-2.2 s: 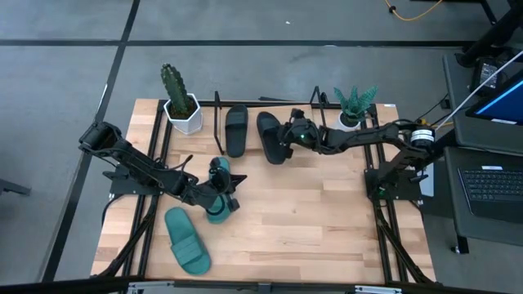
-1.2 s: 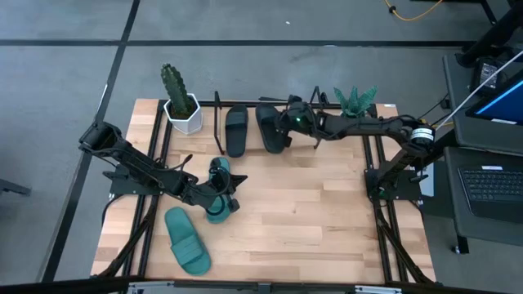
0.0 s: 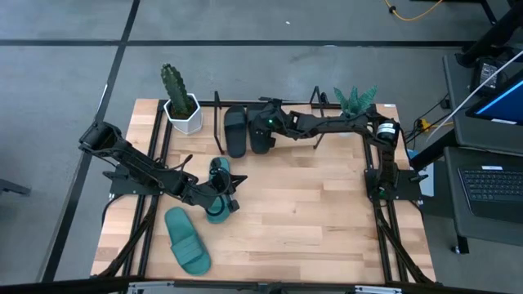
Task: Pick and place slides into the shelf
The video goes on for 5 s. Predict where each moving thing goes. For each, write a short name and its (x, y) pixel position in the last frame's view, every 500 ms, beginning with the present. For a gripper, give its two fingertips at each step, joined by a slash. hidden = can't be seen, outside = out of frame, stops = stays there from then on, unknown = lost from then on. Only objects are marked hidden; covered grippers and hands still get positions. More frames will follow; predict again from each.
robot's left gripper: (247, 177)/(247, 177) (247, 177)/(247, 177) (247, 177)/(247, 177) (247, 180)/(247, 180) (247, 182)/(247, 182) (249, 179)/(249, 179) (254, 164)/(256, 169) (252, 161)/(254, 168) (252, 160)/(254, 167) (261, 156)/(262, 162) (252, 158)/(252, 163)
robot's right gripper: (260, 120)/(260, 119) (257, 125)/(258, 121) (252, 123)/(253, 118) (256, 125)/(256, 124) (277, 141)/(277, 141) (284, 160)/(284, 160) (287, 160)/(287, 160) (288, 163)/(288, 163) (294, 161)/(294, 161) (305, 166)/(305, 166) (306, 169)/(306, 168)

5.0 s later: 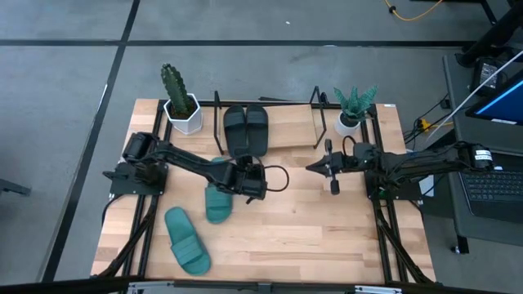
robot's left gripper: (252, 158)/(252, 163) (250, 157)/(251, 162) (250, 155)/(252, 161) (249, 154)/(251, 159) (248, 152)/(251, 161) (241, 151)/(243, 161) (243, 152)/(243, 161) (243, 152)/(244, 161) (242, 148)/(243, 157) (242, 149)/(243, 157) (242, 153)/(243, 156)

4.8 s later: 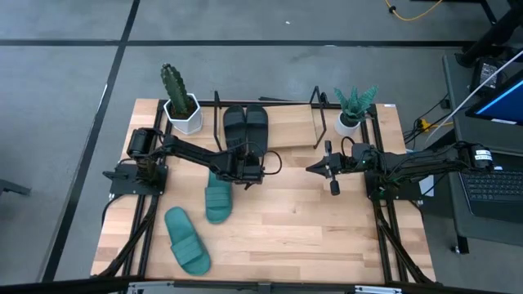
robot's left gripper: (242, 150)/(243, 156) (242, 154)/(243, 156) (240, 152)/(240, 153) (239, 154)/(239, 155) (237, 154)/(237, 155) (237, 153)/(238, 155) (237, 152)/(238, 155) (237, 152)/(239, 157) (244, 149)/(246, 155) (262, 151)/(263, 158) (262, 152)/(263, 159)

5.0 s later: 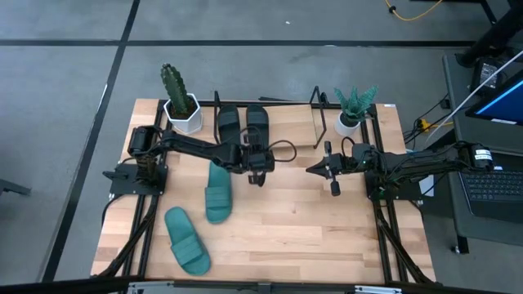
robot's left gripper: (262, 152)/(263, 159) (262, 154)/(263, 161) (262, 151)/(262, 157) (261, 153)/(262, 158) (261, 154)/(261, 155) (260, 151)/(260, 151) (254, 153)/(254, 153) (254, 152)/(254, 152) (254, 155)/(254, 156) (254, 152)/(254, 156) (254, 147)/(255, 152)

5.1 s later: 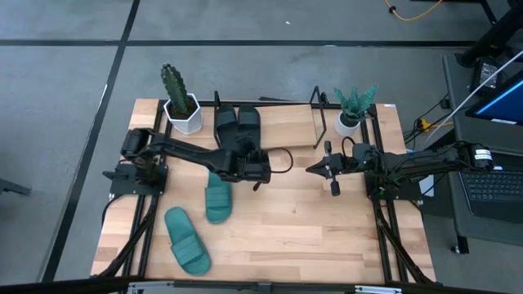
robot's left gripper: (255, 144)/(257, 150) (253, 141)/(256, 147) (248, 157)/(251, 163) (240, 182)/(244, 188) (232, 213)/(234, 220) (231, 212)/(233, 218) (233, 217)/(235, 224) (221, 231)/(222, 237) (201, 224)/(202, 230) (188, 229)/(189, 230) (183, 230)/(183, 230)

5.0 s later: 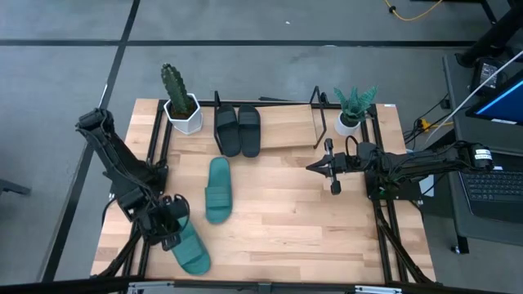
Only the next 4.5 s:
robot's left gripper: (183, 230)/(183, 230) (184, 233)/(184, 233) (184, 233)/(184, 233) (183, 231)/(183, 231) (186, 229)/(186, 229) (185, 226)/(187, 231) (185, 226)/(187, 233) (187, 229)/(189, 236) (185, 236)/(188, 243) (187, 242)/(189, 249)

